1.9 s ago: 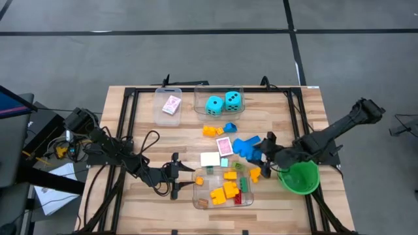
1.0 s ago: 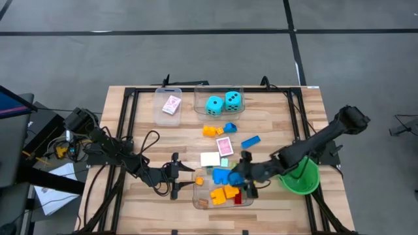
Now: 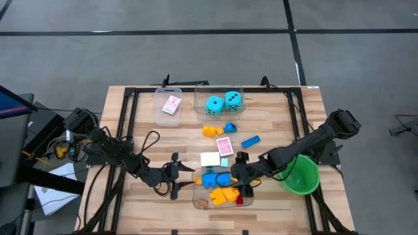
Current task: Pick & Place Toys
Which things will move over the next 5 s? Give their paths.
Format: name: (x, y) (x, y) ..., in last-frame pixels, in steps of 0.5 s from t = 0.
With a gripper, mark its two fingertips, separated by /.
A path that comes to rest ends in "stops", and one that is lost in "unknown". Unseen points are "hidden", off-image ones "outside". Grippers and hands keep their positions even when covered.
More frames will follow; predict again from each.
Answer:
narrow blue block: (251, 142) (251, 142) (251, 142) (251, 142) (251, 142) (250, 142) (252, 143) (254, 144) (256, 155) (249, 169) (237, 177)
robot's right gripper: (232, 186)/(231, 170) (235, 174)/(237, 157) (256, 150)/(264, 137) (252, 149)/(256, 137) (250, 150)/(252, 137) (248, 147)/(250, 135) (249, 147)/(250, 139) (252, 149)/(253, 145) (253, 156)/(253, 150) (249, 173)/(247, 167) (234, 182)/(233, 176)

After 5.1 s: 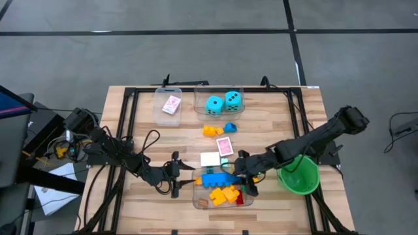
robot's right gripper: (232, 183)/(232, 177) (236, 181)/(236, 174) (239, 180)/(238, 170) (256, 171)/(257, 160) (261, 176)/(261, 163) (256, 181)/(255, 164) (255, 182)/(254, 165) (255, 183)/(253, 165) (254, 184)/(252, 167) (255, 180)/(254, 169) (256, 180)/(254, 168)

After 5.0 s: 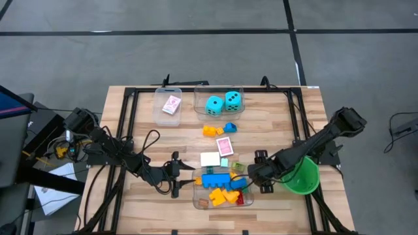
yellow sloped block: hidden hidden (250, 178) (240, 186) (236, 184) (233, 182) stops
robot's left gripper: (195, 170)/(196, 180) (195, 170)/(196, 180) (195, 170)/(196, 180) (195, 170)/(196, 180) (195, 170)/(195, 180) (194, 159)/(196, 169) (202, 130)/(204, 137) (207, 124)/(208, 135) (206, 125)/(208, 136) (207, 132)/(208, 137) (207, 131)/(207, 136)
robot's right gripper: (256, 180)/(254, 168) (258, 176)/(256, 164) (251, 190)/(245, 176) (239, 194)/(234, 181) (237, 191)/(233, 175) (239, 186)/(235, 168) (241, 187)/(238, 170) (243, 189)/(239, 172) (244, 190)/(240, 173) stops

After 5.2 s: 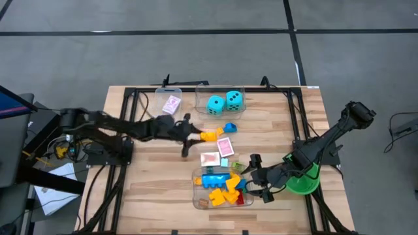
yellow stepped block: (208, 136) (202, 187) (214, 190) (205, 191) stops
small rounded blue block: (230, 128) (230, 128) (230, 128) (230, 128) (230, 128) (230, 128) hidden hidden hidden hidden (226, 140)
robot's left gripper: (206, 135)/(206, 140) (201, 181)/(199, 188) (212, 186)/(211, 193) (211, 186)/(209, 195) (207, 185)/(205, 194) (196, 168)/(196, 177) (195, 169)/(195, 178) stops
robot's right gripper: (246, 192)/(241, 175) (246, 191)/(241, 174) (246, 191)/(242, 174) (246, 191)/(242, 174) (237, 167)/(241, 152) (229, 132)/(239, 122) (226, 129)/(236, 121) (227, 130)/(238, 123) (229, 129)/(234, 125) (229, 132)/(230, 131) (228, 140)/(228, 140)

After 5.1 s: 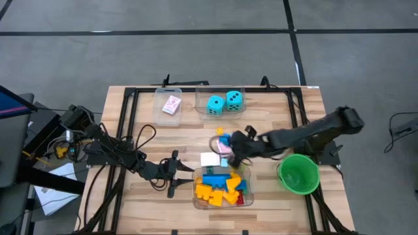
small rounded blue block: (226, 140) (223, 186) (219, 191) stops
robot's right gripper: (229, 144)/(229, 144) (230, 189)/(230, 189) (224, 195)/(224, 194) (224, 196)/(224, 196) (224, 197)/(224, 193) (226, 192)/(227, 183) (225, 152)/(233, 143) (223, 143)/(234, 133) (221, 147)/(233, 138) stops

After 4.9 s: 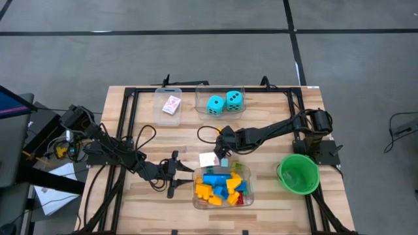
robot's left gripper: (194, 172)/(194, 181) (194, 172)/(194, 181) (194, 172)/(194, 181) (194, 173)/(194, 182) (194, 173)/(194, 182) (194, 172)/(194, 180) (198, 157)/(200, 165) (200, 150)/(202, 157) (203, 145)/(204, 150) (210, 151)/(211, 156) (212, 150)/(213, 155)
robot's right gripper: (219, 147)/(231, 138) (217, 146)/(230, 138) (219, 150)/(231, 141) (220, 151)/(231, 142) (222, 153)/(230, 144) (220, 156)/(226, 145) (213, 158)/(219, 144) (210, 156)/(216, 143) stops

